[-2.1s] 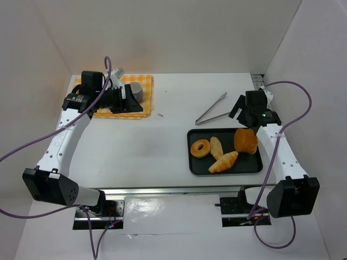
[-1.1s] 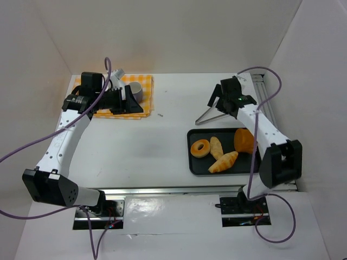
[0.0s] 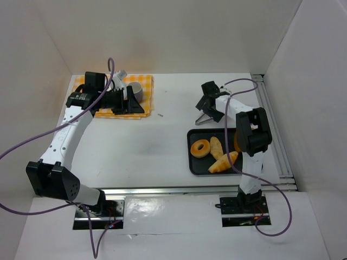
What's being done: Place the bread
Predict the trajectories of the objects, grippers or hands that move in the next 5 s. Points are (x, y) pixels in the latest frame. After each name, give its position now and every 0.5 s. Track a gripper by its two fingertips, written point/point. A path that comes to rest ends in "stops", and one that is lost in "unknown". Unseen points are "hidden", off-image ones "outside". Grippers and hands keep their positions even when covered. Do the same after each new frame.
metal tongs: (215, 110) (215, 110) (216, 108) (216, 106) (220, 117) (224, 131) (225, 147) (225, 147) (228, 131) (185, 101) (130, 85)
oval bread slice: (216, 148) (216, 148) (216, 148) (216, 148) (216, 148) (216, 148) (216, 148) (215, 144) (216, 126) (166, 92) (110, 76)
striped croissant: (223, 162) (223, 162) (223, 162) (223, 162) (223, 162) (223, 162) (223, 162) (221, 161) (217, 157) stops
robot's left gripper: (134, 112)/(144, 111) (135, 112)/(144, 111) (134, 112)/(144, 110) (134, 112)/(144, 110) (133, 110)/(142, 109) (133, 109)/(143, 108) (134, 109)/(143, 108) (134, 110)/(144, 108) (134, 109)/(143, 108) (114, 98)/(125, 93) (81, 94)/(93, 83)
robot's right gripper: (202, 111)/(215, 120) (205, 110)/(217, 118) (208, 106)/(220, 115) (213, 108)/(215, 110) (214, 91)/(217, 93) (220, 136)/(228, 138) (223, 145)/(233, 148) (221, 153)/(230, 156) (227, 133)/(232, 135) (178, 99)/(182, 99) (129, 89)/(132, 89)

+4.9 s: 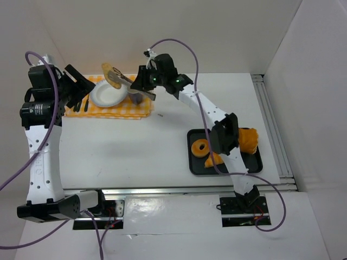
metal tongs: (131, 84) (125, 89) (124, 92) (125, 87) (156, 86) (214, 108) (248, 120) (239, 130) (225, 145) (216, 155) (216, 152)
oval bread slice: (111, 75) (107, 78) (108, 83) (112, 90) stops
robot's left gripper: (82, 94)/(93, 84) (82, 94)/(94, 84) (86, 96)/(98, 86) (89, 95)/(100, 86) (99, 97)/(111, 90) (165, 133)/(176, 135) (191, 136)/(200, 139) (177, 127)/(188, 129) (171, 120)/(183, 122) (168, 122)/(180, 124) (155, 111)/(167, 112)
robot's right gripper: (132, 87)/(135, 86) (125, 92)/(127, 91) (123, 96)/(128, 95) (121, 93)/(127, 91) (164, 89)/(171, 88) (235, 113)/(244, 117) (242, 119)/(253, 124) (224, 135)/(234, 139) (216, 155)/(226, 159) (213, 155)/(221, 157) (214, 156)/(217, 157)

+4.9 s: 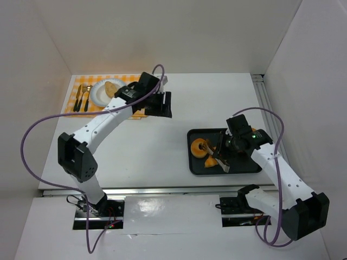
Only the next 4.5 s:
metal tongs: (215, 157) (218, 129) (145, 99) (125, 104) (115, 105) (119, 102) (122, 97) (138, 92) (179, 119) (167, 129)
ring-shaped bagel: (200, 148) (201, 121) (124, 94) hidden hidden (104, 94) stops
robot's left gripper: (159, 115)/(171, 116) (116, 86)/(130, 85) (100, 91)/(115, 87) (89, 96)/(103, 90) (90, 100)/(105, 94) (90, 100)/(105, 95) (92, 100)/(107, 95) (91, 98)/(105, 93) (96, 99)/(110, 94) (98, 99)/(112, 94)
robot's right gripper: (214, 156)/(217, 157) (216, 129)/(219, 130) (146, 101)/(148, 100) (116, 103)/(118, 103) (114, 106)/(116, 105) (118, 105)/(121, 104) (114, 103)/(122, 101) (138, 96)/(148, 93) (175, 121)/(185, 122) (164, 117)/(180, 119)

